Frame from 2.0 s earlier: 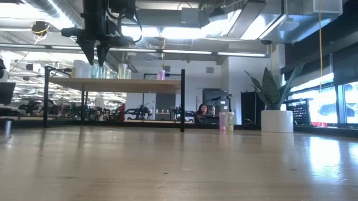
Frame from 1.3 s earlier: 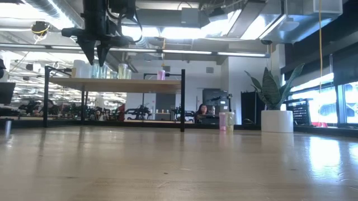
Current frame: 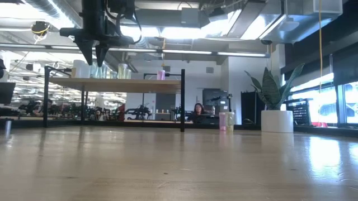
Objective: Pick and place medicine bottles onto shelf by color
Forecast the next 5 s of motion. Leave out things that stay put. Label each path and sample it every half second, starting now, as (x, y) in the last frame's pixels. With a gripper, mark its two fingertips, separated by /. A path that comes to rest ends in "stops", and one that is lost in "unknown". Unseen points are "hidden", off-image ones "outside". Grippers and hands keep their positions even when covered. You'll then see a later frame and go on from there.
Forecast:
robot's left gripper: (91, 66)/(99, 67) (91, 62)/(99, 63) (94, 62)/(102, 63) (94, 62)/(102, 63) (95, 62)/(103, 63) (95, 62)/(103, 63) (95, 62)/(104, 63) (96, 63)/(105, 64) (92, 61)/(106, 62) (95, 37)/(105, 34) (116, 10)/(117, 0)

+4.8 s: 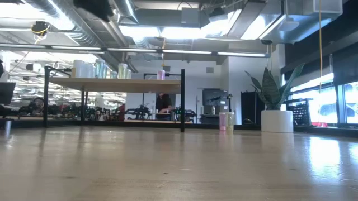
robot's left gripper: (108, 24)/(112, 19) outside outside outside outside outside outside outside outside outside outside
robot's right gripper: outside outside outside outside (232, 64)/(239, 65) (229, 77)/(235, 78) (223, 82)/(229, 83) (223, 98)/(230, 98) (224, 107)/(232, 108) (224, 114)/(232, 114) (225, 119)/(231, 119)

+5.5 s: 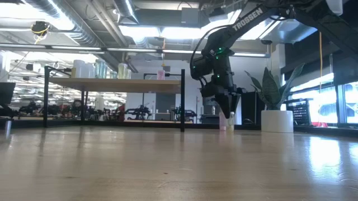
yellow medicine bottle: (230, 122) (243, 118) (239, 105) (208, 75) (188, 76) (182, 101) (183, 116) (183, 116) (182, 119) stops
robot's right gripper: (227, 120)/(231, 119) (240, 116)/(242, 115) (246, 107)/(245, 107) (208, 62)/(208, 67) (185, 53)/(185, 60) (184, 92)/(184, 96) (185, 112)/(184, 113) (184, 111)/(183, 113) (182, 111)/(181, 112) (181, 111)/(180, 113) (172, 82)/(172, 86)

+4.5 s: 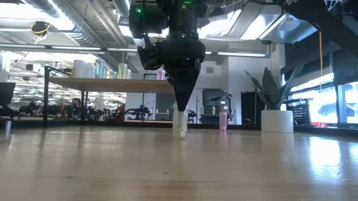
yellow medicine bottle: (181, 121) (181, 121) (181, 121) (181, 121) (181, 121) (181, 121) (181, 121) (181, 121) (180, 121) (180, 121) (183, 99)
robot's left gripper: outside outside (109, 1)/outside (132, 29)/(134, 14) (167, 70)/(167, 61) (177, 98)/(180, 94) (183, 111)/(187, 110) (181, 112)/(186, 112) (181, 113)/(185, 112) (181, 113)/(184, 113) (184, 101)/(186, 100)
robot's right gripper: (181, 111)/(180, 113) (172, 82)/(172, 86) (188, 27)/(187, 36) outside outside stops

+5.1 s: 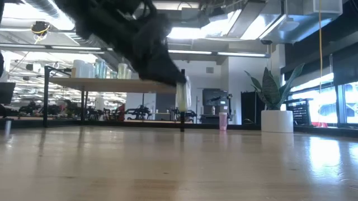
yellow medicine bottle: (183, 94) (147, 51) (136, 55) (125, 58) (119, 62) (119, 65) (119, 67) stops
robot's left gripper: (184, 90)/(186, 88) (149, 47)/(152, 44) (127, 43)/(132, 40) (116, 46)/(122, 45) (118, 59)/(124, 58) (116, 61)/(122, 61) (117, 63)/(124, 63) (117, 63)/(124, 63) (117, 63)/(124, 63) (117, 64)/(123, 64) (118, 66)/(124, 66)

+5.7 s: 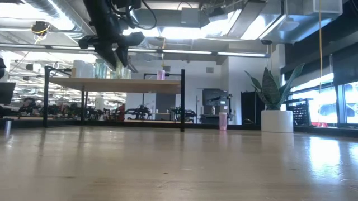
robot's left gripper: (118, 67)/(126, 67) (115, 68)/(128, 68) (115, 57)/(129, 55) (115, 32)/(125, 24) (102, 7)/outside (93, 4)/outside (92, 10)/outside (96, 11)/outside (100, 10)/outside (101, 10)/outside (104, 10)/outside
robot's right gripper: outside outside outside outside outside outside outside outside outside (252, 23)/(254, 30) (221, 63)/(218, 65)

